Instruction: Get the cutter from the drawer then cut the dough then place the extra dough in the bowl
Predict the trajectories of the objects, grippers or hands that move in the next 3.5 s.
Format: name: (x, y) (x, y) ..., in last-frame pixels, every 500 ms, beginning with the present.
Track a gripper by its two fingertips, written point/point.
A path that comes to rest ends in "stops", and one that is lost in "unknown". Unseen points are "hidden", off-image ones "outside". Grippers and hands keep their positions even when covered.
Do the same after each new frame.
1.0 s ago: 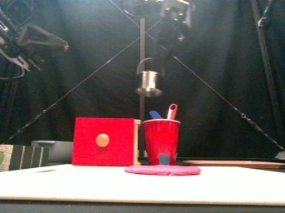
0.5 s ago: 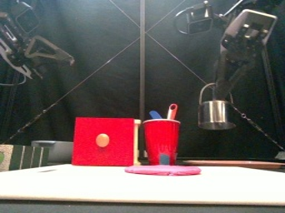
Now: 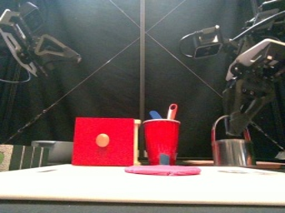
metal cutter with arched handle: (233, 147) (234, 149) (235, 151) stops
left gripper: (79, 60)/(47, 76) (88, 74)/(67, 83) (97, 88)/(88, 91) (104, 100)/(101, 100) (109, 111)/(106, 111) (113, 120)/(109, 120) (112, 123)/(109, 123) (112, 123)/(109, 123)
right gripper: (229, 133)/(236, 134) (192, 119)/(198, 121) (156, 105)/(161, 107) (127, 105)/(132, 108) (109, 124)/(113, 127) (94, 140)/(98, 143) (94, 145)/(97, 148) (92, 147)/(95, 149)

